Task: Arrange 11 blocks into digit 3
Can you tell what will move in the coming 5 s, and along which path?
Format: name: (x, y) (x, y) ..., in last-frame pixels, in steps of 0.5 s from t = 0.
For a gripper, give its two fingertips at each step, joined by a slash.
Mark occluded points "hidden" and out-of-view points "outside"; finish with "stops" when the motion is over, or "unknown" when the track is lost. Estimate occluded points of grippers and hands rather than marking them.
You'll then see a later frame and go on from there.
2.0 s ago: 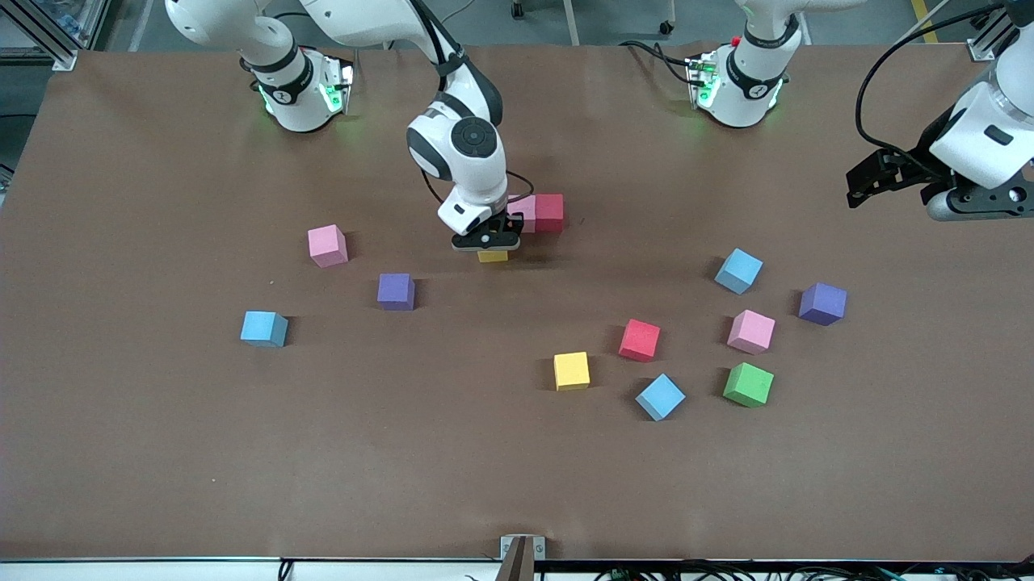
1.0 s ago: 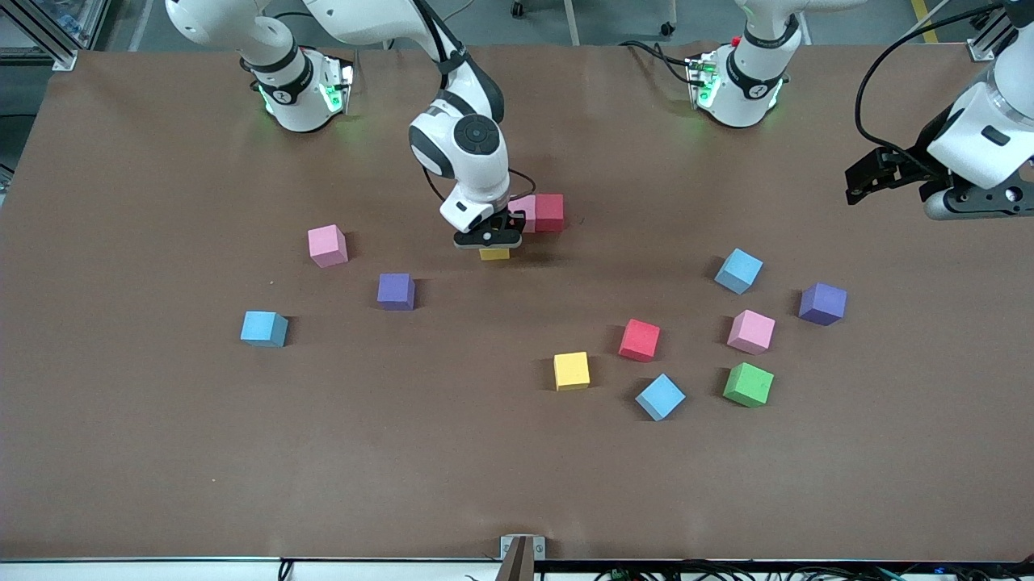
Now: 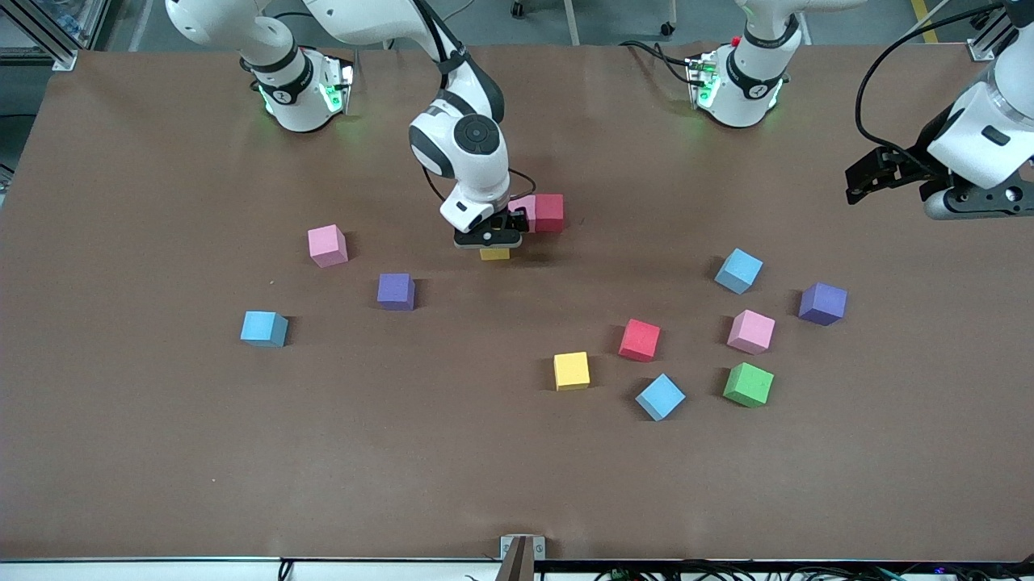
purple block: (396, 292) (396, 292) (396, 292) (396, 292) (396, 292) (396, 292) (400, 292) (427, 289) (474, 282) (493, 277) (494, 271)
robot's left gripper: (851, 199)/(919, 196) (851, 198)/(919, 195) (848, 202)/(915, 199) (838, 215)/(904, 213) stops
robot's right gripper: (473, 239)/(513, 238) (472, 237)/(514, 235) (424, 261)/(468, 266) (358, 291)/(401, 297) (371, 290)/(413, 295) (374, 289)/(416, 293) (382, 292)/(410, 295) (409, 292)/(434, 292) (461, 283)/(486, 280) (483, 280)/(507, 278) (480, 271)/(504, 271)

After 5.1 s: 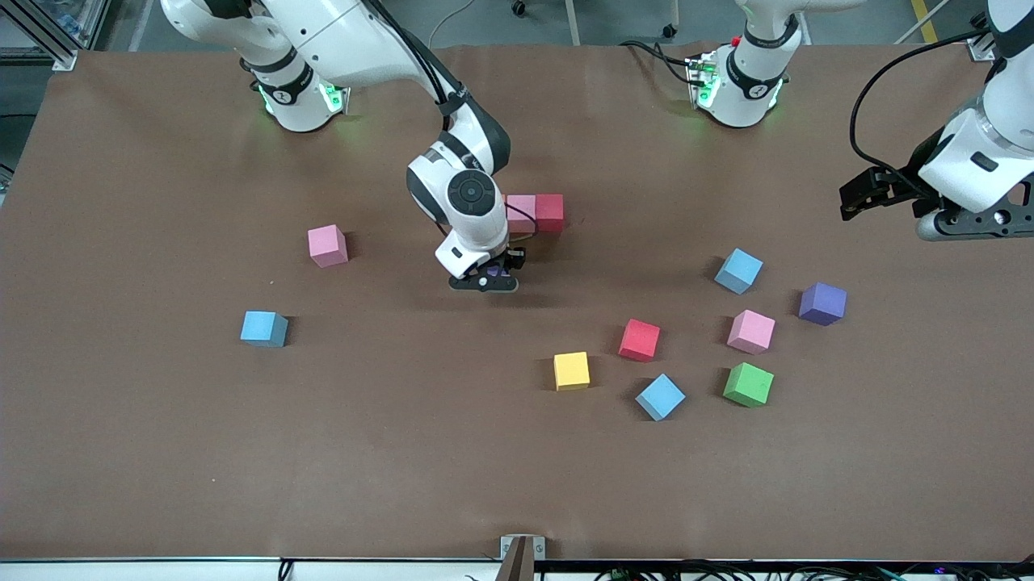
robot's left gripper: (846, 215)/(912, 212) (845, 215)/(911, 212) (832, 246)/(896, 244) (774, 311)/(830, 310) (738, 342)/(792, 337) (672, 373)/(721, 364) (598, 380)/(641, 367) (567, 386)/(610, 376) (550, 382)/(592, 375) (554, 379)/(585, 373) (588, 370)/(613, 361)
robot's right gripper: (481, 270)/(505, 270) (482, 269)/(506, 270) (482, 269)/(506, 270) (478, 269)/(508, 269) (472, 268)/(513, 269) (476, 266)/(518, 267) (406, 270)/(451, 279) (321, 283)/(365, 292) (294, 259)/(337, 258) (296, 247)/(337, 240) (298, 245)/(338, 239)

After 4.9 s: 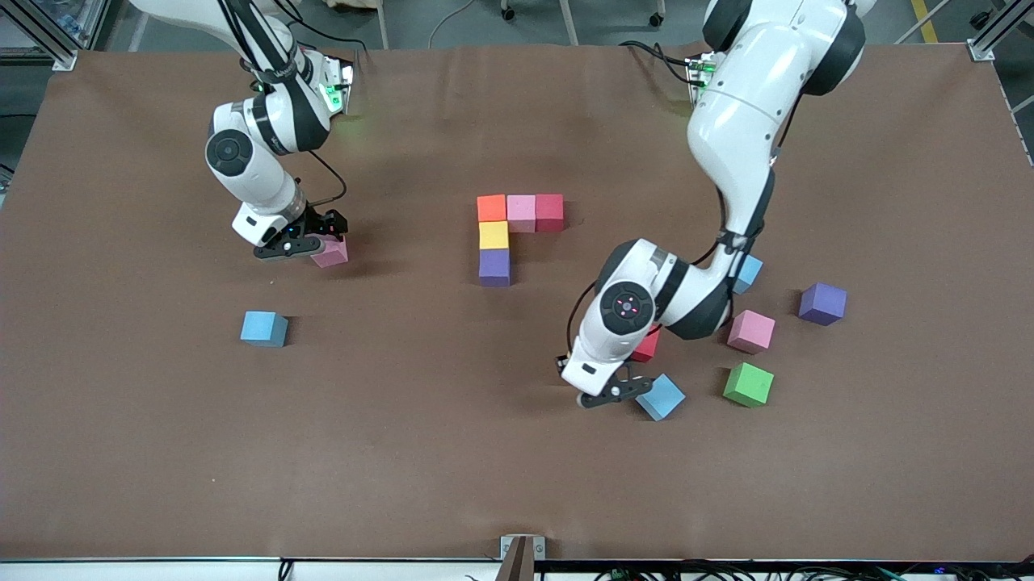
yellow block: (577, 370) (613, 348) (590, 316) (580, 296) (548, 283) (532, 276) (530, 272) (529, 270) stops
pink block: (328, 245) (328, 245) (326, 251) (352, 267) (403, 288) (438, 313) (433, 326) (426, 334) stops
robot's left gripper: (572, 372)/(598, 366) (615, 362)/(637, 345) (591, 330)/(600, 304) (586, 312)/(586, 285) (553, 295)/(548, 270) (536, 289)/(532, 265) (532, 283)/(529, 260) stops
robot's right gripper: (298, 245)/(338, 238) (303, 245)/(337, 240) (311, 249)/(334, 245) (336, 264)/(358, 259) (385, 283)/(409, 279) (422, 307)/(446, 306) (424, 319)/(448, 318) (408, 330)/(431, 330) stops

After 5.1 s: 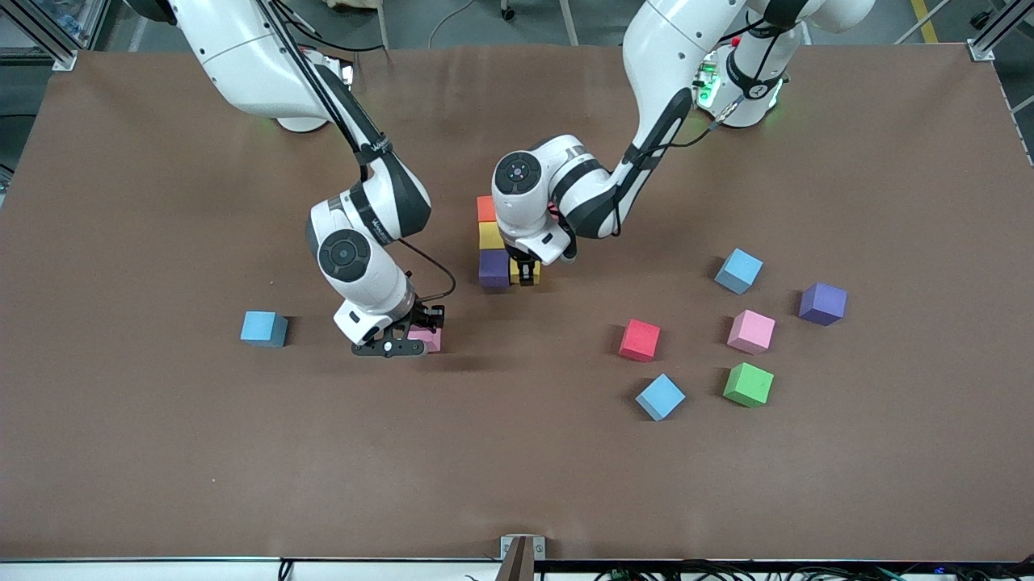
pink block: (423, 336) (424, 336) (425, 336) (425, 336) (425, 334) (433, 334) (458, 328) (480, 313) (488, 307) (491, 303) (493, 298)
robot's left gripper: (527, 278)/(526, 256) (527, 278)/(525, 256) (527, 278)/(525, 256) (527, 278)/(524, 256) (527, 284)/(524, 248) (525, 283)/(523, 245) (552, 278)/(555, 235) (634, 329)/(643, 282) (662, 356)/(674, 313) (644, 363)/(658, 322) (637, 361)/(650, 321)
robot's right gripper: (408, 330)/(432, 329) (408, 330)/(432, 329) (409, 329)/(432, 329) (409, 329)/(433, 329) (410, 329)/(434, 328) (417, 329)/(440, 328) (444, 325)/(467, 323) (467, 311)/(489, 309) (475, 305)/(498, 303) (478, 303)/(501, 303) (480, 297)/(503, 297)

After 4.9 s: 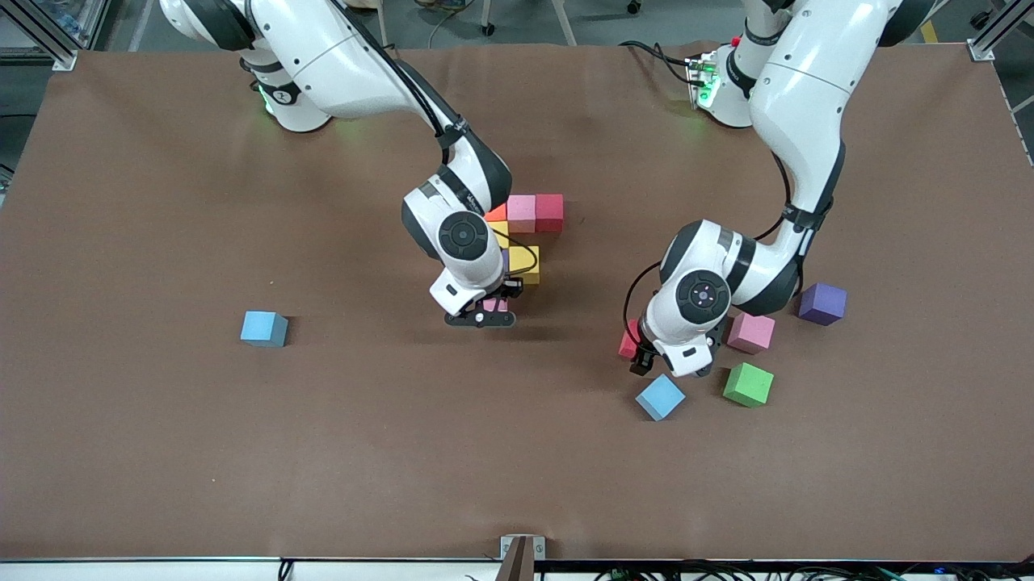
red block: (640, 341) (640, 341) (637, 343) (617, 327) (601, 305) (581, 279) (569, 273) (564, 270) stops
robot's left gripper: (637, 361)/(650, 321) (639, 360)/(651, 323) (641, 358)/(647, 333) (617, 341)/(620, 315) (606, 317)/(605, 291) (586, 289)/(584, 264) (574, 282)/(571, 258) (569, 278)/(568, 254) stops
robot's right gripper: (480, 297)/(502, 297) (481, 296)/(503, 296) (481, 295)/(504, 296) (481, 295)/(504, 295) (482, 294)/(504, 294) (484, 292)/(507, 292) (484, 292)/(507, 292) (484, 292)/(506, 292) (476, 292)/(510, 292) (473, 296)/(515, 295) (456, 311)/(500, 313)

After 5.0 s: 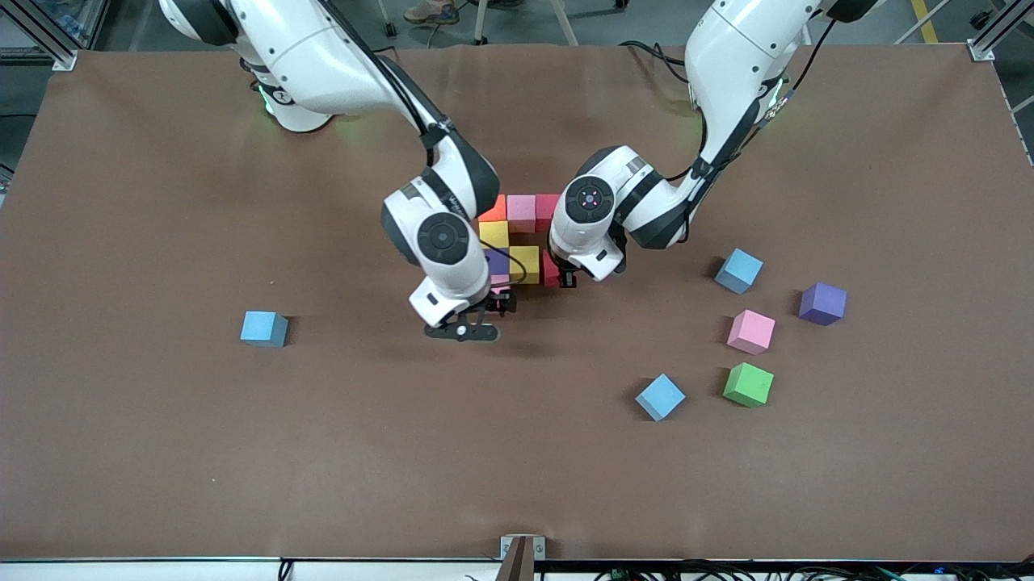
light blue block: (263, 329) (263, 329) (263, 329) (263, 329) (263, 329) (263, 329) (264, 329) (283, 330) (344, 335) (432, 332) (475, 344)
robot's left gripper: (563, 278)/(562, 254) (559, 279)/(559, 255) (558, 279)/(557, 256) (557, 279)/(557, 256) (557, 284)/(558, 252) (556, 287)/(559, 248) (560, 279)/(566, 236) (613, 318)/(626, 271) (686, 338)/(716, 295) (756, 315)/(805, 286) (808, 290)/(870, 277)
robot's right gripper: (457, 311)/(501, 312) (356, 331)/(402, 344) (267, 340)/(313, 352) (216, 347)/(259, 354) (230, 332)/(272, 337) (236, 324)/(276, 330) (242, 327)/(273, 331) (254, 331)/(277, 333) (328, 334)/(353, 333) (412, 328)/(438, 329) (458, 341)/(484, 342)

